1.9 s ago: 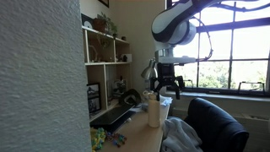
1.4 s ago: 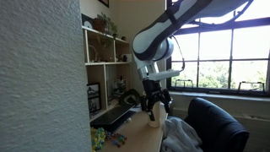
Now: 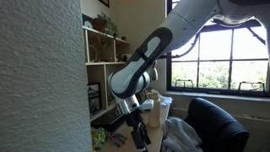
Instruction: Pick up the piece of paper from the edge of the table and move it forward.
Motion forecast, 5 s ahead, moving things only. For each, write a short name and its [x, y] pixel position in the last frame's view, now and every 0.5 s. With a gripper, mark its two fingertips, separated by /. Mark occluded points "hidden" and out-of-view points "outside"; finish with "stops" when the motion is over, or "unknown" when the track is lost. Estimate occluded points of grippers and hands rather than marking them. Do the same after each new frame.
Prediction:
gripper: [148, 144]/outside outside outside outside outside outside outside outside outside outside outside

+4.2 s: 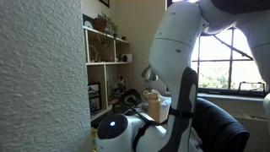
folded white paper: hidden hidden hidden [128, 131] [118, 122] [108, 113] [98, 119] hidden hidden hidden [94, 123]
gripper: outside outside outside [128, 130]/[128, 131] [118, 113]/[118, 114] [109, 113]/[109, 113] [99, 121]/[99, 122] [95, 121]/[95, 122] [94, 123]/[94, 124] [90, 123]/[89, 131] [82, 121]/[78, 136]

